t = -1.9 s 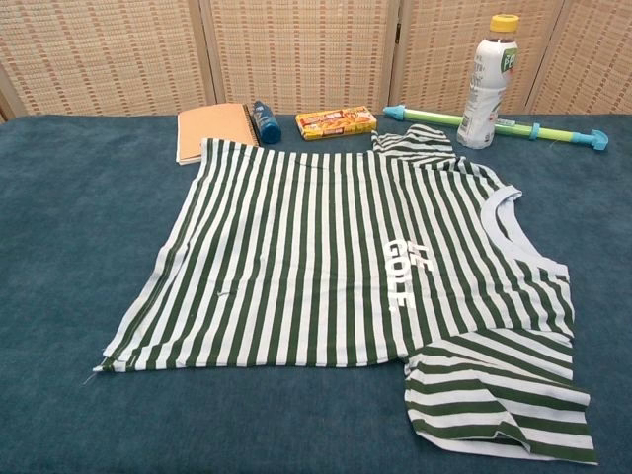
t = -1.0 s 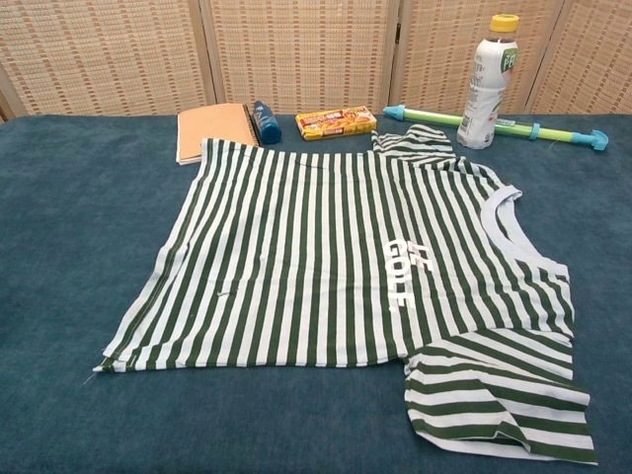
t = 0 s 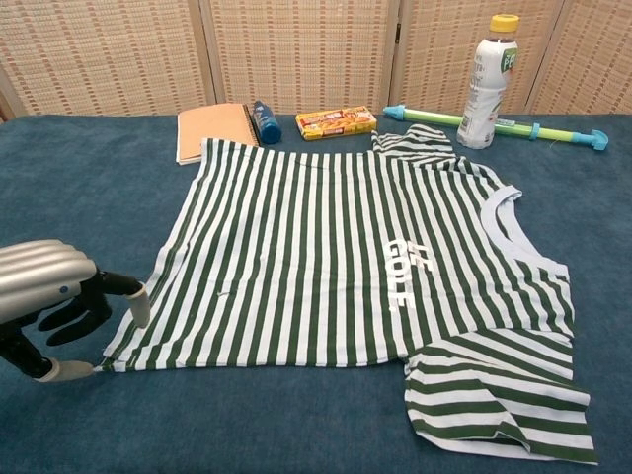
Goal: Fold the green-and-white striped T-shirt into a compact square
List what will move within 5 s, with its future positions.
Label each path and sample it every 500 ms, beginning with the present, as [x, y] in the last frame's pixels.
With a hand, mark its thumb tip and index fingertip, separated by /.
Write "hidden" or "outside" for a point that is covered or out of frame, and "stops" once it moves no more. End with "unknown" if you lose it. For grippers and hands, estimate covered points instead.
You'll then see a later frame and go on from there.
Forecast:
left robot hand: [92, 369]/[143, 325] [121, 366]/[172, 325] [140, 361]/[183, 325] [158, 342]/[181, 329] [167, 323]/[180, 326] [165, 324]/[178, 326] [162, 326]/[175, 326] [159, 327]/[173, 327] [157, 329]/[170, 329] [154, 329]/[168, 329] [152, 322]/[165, 323]
right robot hand: outside outside outside outside outside outside outside [596, 380]/[571, 343] [577, 376]/[551, 346] [562, 371]/[533, 346] [548, 353]/[525, 341]

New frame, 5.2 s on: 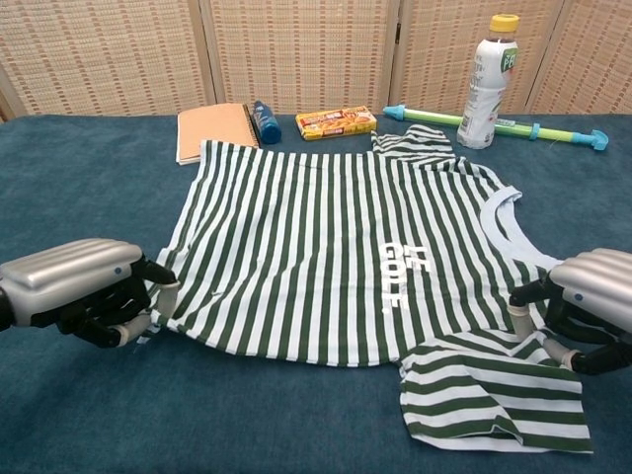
green-and-white striped T-shirt: [361, 277] [346, 279] [327, 301] [314, 329] [301, 351] [304, 348] [317, 325] [319, 311] [316, 304] stops
left robot hand: [151, 318]/[164, 319] [92, 305]/[110, 300] [12, 334]/[26, 327] [0, 389]/[0, 379] [0, 422]/[0, 412] [7, 390]/[10, 382] [47, 290]/[62, 291] [103, 258]/[116, 257] [120, 242]/[132, 241] [126, 236]/[136, 236] [125, 229]/[133, 233]
right robot hand: [543, 343]/[524, 338] [564, 334]/[526, 324] [610, 372]/[578, 359] [630, 407]/[628, 393] [630, 442]/[630, 425] [630, 415]/[623, 399] [607, 326]/[572, 317] [538, 273]/[512, 265] [506, 252]/[486, 245] [501, 243]/[480, 238] [497, 238]/[476, 233]

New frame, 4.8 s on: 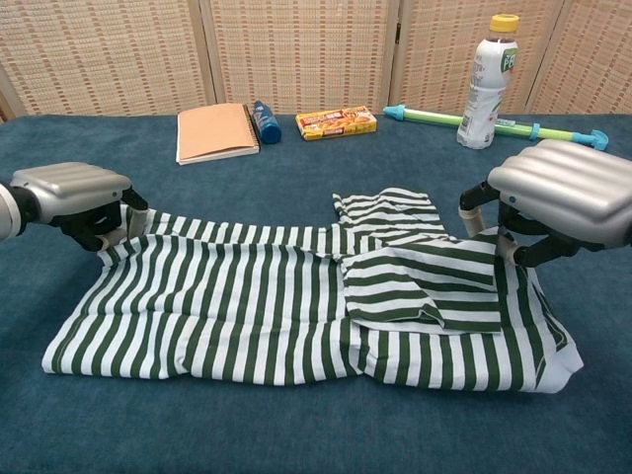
green-and-white striped T-shirt: [316, 302] [316, 301] [315, 299] [312, 295] [306, 288] [303, 286] [303, 285] [307, 282] [303, 288] stops
left robot hand: [125, 233]/[134, 235] [125, 222]/[132, 231] [128, 213]/[135, 220] [126, 205]/[151, 156] [105, 196]/[135, 125] [93, 191]/[122, 119] [81, 184]/[108, 109] [70, 181]/[96, 104] [67, 185]/[94, 108] [61, 189]/[90, 111] [60, 195]/[89, 117]
right robot hand: [498, 241]/[477, 236] [496, 234]/[475, 229] [492, 228]/[472, 224] [488, 223]/[467, 217] [478, 220]/[457, 210] [471, 218]/[450, 208] [465, 209]/[429, 141] [460, 175]/[424, 78] [480, 215]/[443, 132] [480, 276]/[452, 234] [481, 300]/[456, 272]

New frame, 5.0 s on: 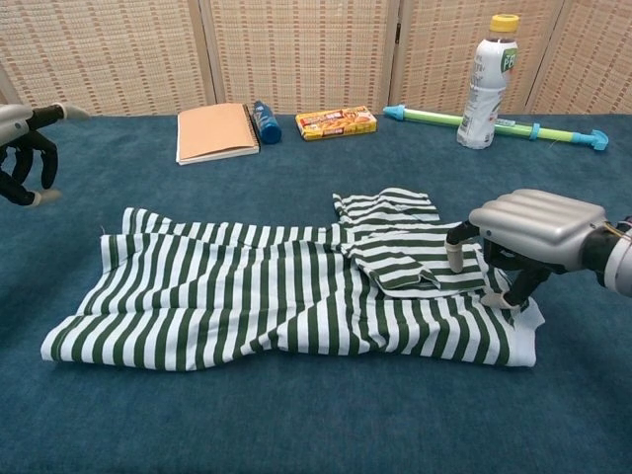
left robot hand: [60, 195]/[89, 117] [56, 195]/[85, 117] [58, 196]/[88, 118] [55, 195]/[85, 117] [51, 193]/[79, 114] [43, 196]/[72, 117] [41, 201]/[69, 123] [37, 205]/[67, 127] stops
right robot hand: [481, 300]/[456, 272] [476, 290]/[456, 264] [473, 283]/[457, 262] [461, 259]/[457, 257] [438, 205]/[435, 201] [424, 180]/[417, 172] [419, 180]/[410, 171] [414, 189]/[404, 180] [409, 198]/[402, 188] [408, 198]/[406, 188] [412, 193]/[411, 183]

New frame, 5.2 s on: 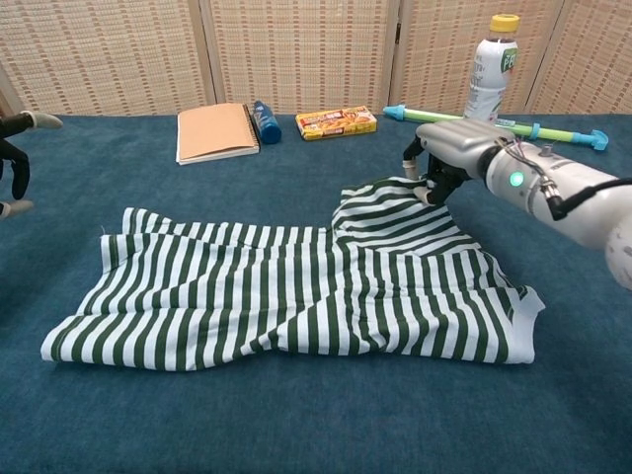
left robot hand: [34, 204]/[62, 124] [37, 204]/[67, 125] [36, 206]/[68, 126] [31, 203]/[64, 123] [28, 204]/[62, 124] [20, 206]/[54, 125] [29, 208]/[64, 127] [39, 200]/[78, 120] [89, 242]/[124, 203] [107, 256]/[136, 227] [117, 264]/[145, 232]
right robot hand: [415, 190]/[413, 180] [440, 221]/[436, 210] [461, 249]/[447, 231] [461, 236]/[405, 193] [432, 188]/[392, 165] [406, 201]/[379, 204] [423, 245]/[394, 249] [456, 190]/[418, 154] [504, 167]/[465, 134] [520, 165]/[481, 135] [527, 168]/[487, 139]

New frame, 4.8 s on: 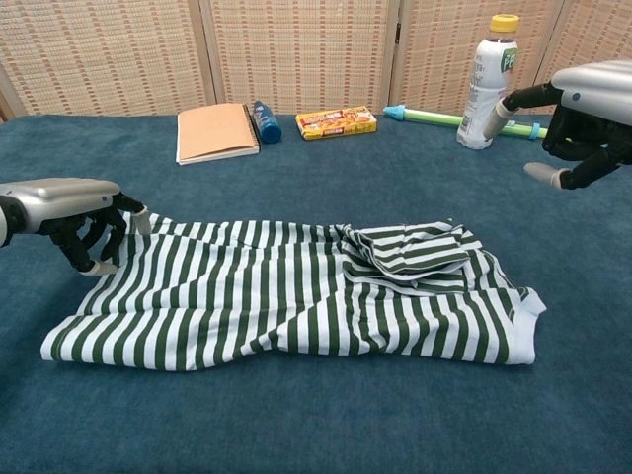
left robot hand: [117, 269]/[146, 234] [117, 258]/[144, 229] [128, 249]/[138, 228] [131, 229]/[133, 213] [123, 219]/[135, 200] [104, 220]/[136, 153] [91, 244]/[141, 184] [79, 272]/[133, 223] [83, 281]/[142, 236] [92, 282]/[152, 238] [99, 281]/[155, 242]
right robot hand: [525, 167]/[486, 138] [529, 169]/[489, 139] [530, 169]/[490, 139] [531, 164]/[493, 134] [531, 163]/[494, 133] [536, 156]/[498, 126] [548, 137]/[509, 104] [550, 143]/[512, 111] [552, 145]/[515, 113] [556, 143]/[519, 111] [559, 142]/[522, 111]

